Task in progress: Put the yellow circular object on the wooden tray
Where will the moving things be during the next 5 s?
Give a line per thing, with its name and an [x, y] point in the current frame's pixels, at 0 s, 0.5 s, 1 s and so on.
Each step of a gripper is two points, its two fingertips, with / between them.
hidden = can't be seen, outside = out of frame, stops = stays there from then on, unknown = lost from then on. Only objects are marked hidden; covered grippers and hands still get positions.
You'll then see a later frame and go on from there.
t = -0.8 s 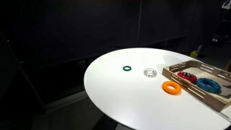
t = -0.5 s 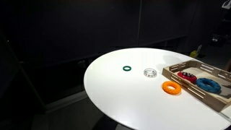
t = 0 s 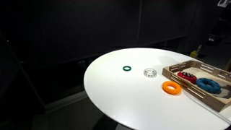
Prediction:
orange-yellow ring: [171, 88] [171, 88] [171, 88] [171, 88] [171, 88] [171, 88] [171, 88] [171, 87] [170, 81] [168, 74] [167, 66]
robot gripper: [210, 46]/[208, 44] [198, 52]/[198, 49] [186, 58]/[188, 54] [181, 73]/[183, 67] [177, 87]/[179, 79] [171, 89]/[174, 81] [168, 92]/[172, 84] [168, 90]/[170, 87] [167, 83]/[168, 81] [165, 75]/[167, 73] [164, 66]/[165, 65]

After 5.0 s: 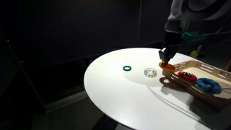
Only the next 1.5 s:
orange-yellow ring: [167, 66] [179, 64] [184, 63] [174, 69]
robot gripper: [164, 66]/[165, 65] [177, 57]/[178, 55] [190, 48]/[191, 45] [202, 40]/[202, 38]

